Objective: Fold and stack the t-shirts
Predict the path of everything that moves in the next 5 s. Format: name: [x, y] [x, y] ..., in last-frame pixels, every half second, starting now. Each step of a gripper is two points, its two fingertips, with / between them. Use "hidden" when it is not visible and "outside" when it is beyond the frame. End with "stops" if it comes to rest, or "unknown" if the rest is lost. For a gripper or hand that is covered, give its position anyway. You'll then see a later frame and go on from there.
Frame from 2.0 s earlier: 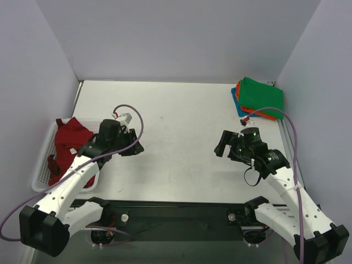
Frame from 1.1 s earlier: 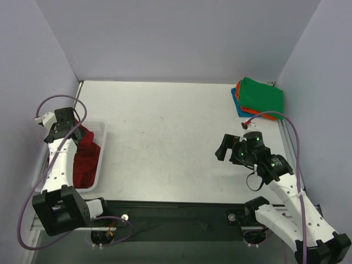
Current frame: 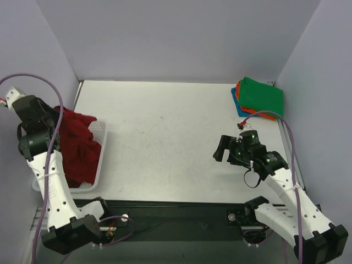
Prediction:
red t-shirt: [76, 144] [113, 116] [152, 143] [155, 144] [152, 145] [151, 145] [152, 141] [164, 131] [187, 118] [188, 95] [194, 128]
robot's left gripper: [57, 111]/[57, 111] [126, 70]/[126, 70] [189, 113]/[191, 113] [160, 116]/[166, 115] [114, 142]/[126, 138] [108, 157]/[119, 151] [114, 149]/[114, 149] [111, 103]/[111, 103] [127, 96]/[127, 96] [143, 79]/[143, 79] [145, 119]/[152, 116]
robot's right gripper: [214, 155]/[233, 158] [213, 143]/[232, 146] [213, 148]/[231, 152] [190, 160]/[203, 162] [177, 149]/[192, 152] [177, 146]/[191, 150] [184, 148]/[186, 148] [202, 115]/[204, 116] [237, 103]/[239, 104] [249, 80]/[250, 81] [234, 114]/[248, 121]

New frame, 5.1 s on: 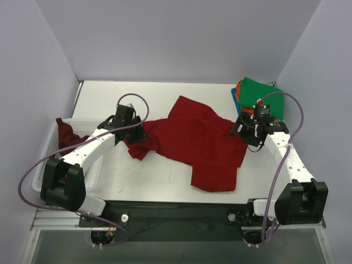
robot's left gripper: [141, 139]/[148, 136] [126, 155]/[133, 151] [129, 152]/[135, 148] [128, 153]/[134, 147] [133, 152]/[135, 150] [139, 150]/[139, 150] [138, 156]/[138, 156] [137, 160]/[137, 160] [142, 167]/[142, 167] [141, 176]/[146, 174] [138, 183]/[143, 181]
robot's right gripper: [230, 133]/[244, 140] [230, 151]/[241, 159] [231, 151]/[242, 159] [231, 151]/[241, 158] [231, 151]/[241, 159] [232, 152]/[241, 159] [237, 159]/[245, 165] [234, 167]/[237, 170] [257, 145]/[258, 147] [261, 148]/[262, 150] [260, 147]/[262, 149]

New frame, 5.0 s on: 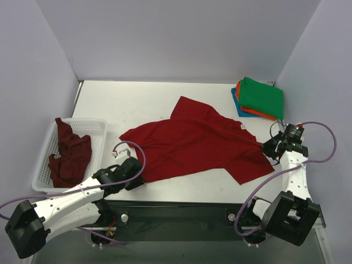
red t-shirt: [196, 144] [196, 144] [197, 143] [195, 134] [188, 131] [191, 90] [198, 71] [193, 113] [190, 121] [188, 126] [187, 128]
robot's left gripper: [138, 183]/[144, 180] [139, 181]/[146, 178] [143, 168]/[143, 168] [105, 121]/[105, 121] [99, 75]/[99, 75] [118, 34]/[118, 34] [108, 46]/[108, 46] [125, 124]/[125, 124] [120, 141]/[120, 141] [119, 152]/[119, 152] [125, 148]/[125, 148]
robot's right gripper: [260, 147]/[261, 149] [259, 147]/[260, 149] [257, 145]/[258, 147] [276, 113]/[277, 115] [284, 80]/[285, 82] [257, 34]/[258, 35] [268, 57]/[268, 59] [246, 133]/[247, 135] [249, 152]/[250, 154] [251, 154]/[255, 160] [245, 156]/[252, 164]

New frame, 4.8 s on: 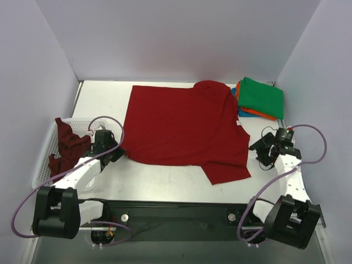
red t-shirt: [187, 128] [187, 128] [187, 128] [186, 128] [185, 129] [183, 131] [183, 131] [183, 130] [184, 130] [184, 125] [184, 119]
robot's left gripper: [124, 151]/[124, 151] [123, 148]/[123, 148] [123, 151]/[123, 151] [120, 154]/[120, 154] [116, 157]/[116, 157] [114, 163]/[118, 160] [115, 168]/[119, 165] [118, 168]/[118, 168] [120, 162]/[120, 162] [121, 144]/[121, 144] [123, 131]/[123, 131]
robot's right gripper: [250, 149]/[257, 157] [244, 171]/[251, 178] [246, 171]/[250, 176] [245, 168]/[246, 169] [246, 167]/[247, 168] [249, 173]/[250, 174] [250, 168]/[251, 169] [251, 163]/[252, 164] [252, 159]/[253, 161] [253, 138]/[254, 139] [251, 122]/[252, 123]

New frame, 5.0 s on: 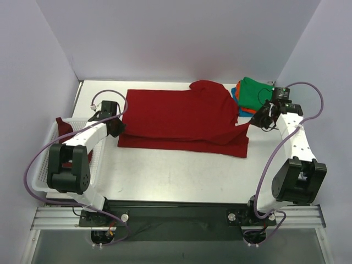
robot's left gripper: [123, 131]/[123, 131] [123, 131]/[123, 131] [122, 128]/[122, 128] [122, 129]/[122, 129] [123, 129]/[123, 129] [122, 129]/[122, 129] [122, 122]/[130, 115] [130, 141]/[136, 137] [130, 143]/[135, 139] [130, 140]/[135, 136] [130, 139]/[135, 135]
robot's right gripper: [251, 122]/[252, 123] [251, 123]/[252, 124] [251, 120]/[252, 121] [247, 116]/[248, 117] [241, 111]/[242, 112] [242, 110]/[243, 111] [236, 113]/[243, 118] [241, 141]/[246, 145] [239, 145]/[247, 149] [243, 146]/[244, 147] [247, 142]/[251, 144]

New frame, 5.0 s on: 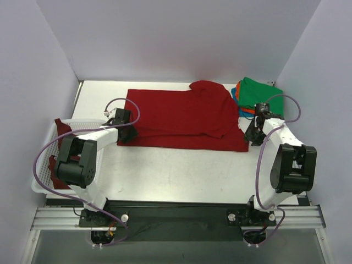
red t-shirt: [183, 117] [183, 117] [183, 117] [184, 118] [185, 118] [186, 120] [188, 126] [187, 138] [186, 144] stops
robot's left gripper: [130, 139]/[136, 135] [125, 133]/[133, 127] [122, 144]/[130, 139] [121, 148]/[128, 142] [122, 148]/[129, 143] [124, 147]/[124, 147] [122, 152]/[122, 152] [117, 163]/[117, 163] [113, 169]/[121, 164] [119, 156]/[124, 153] [121, 152]/[126, 148]
robot's right gripper: [247, 142]/[252, 144] [240, 145]/[247, 151] [240, 148]/[246, 155] [246, 148]/[247, 150] [248, 146]/[250, 148] [250, 147]/[251, 148] [252, 153]/[253, 155] [254, 170]/[255, 172] [252, 172]/[260, 185] [241, 156]/[252, 166] [225, 153]/[236, 159]

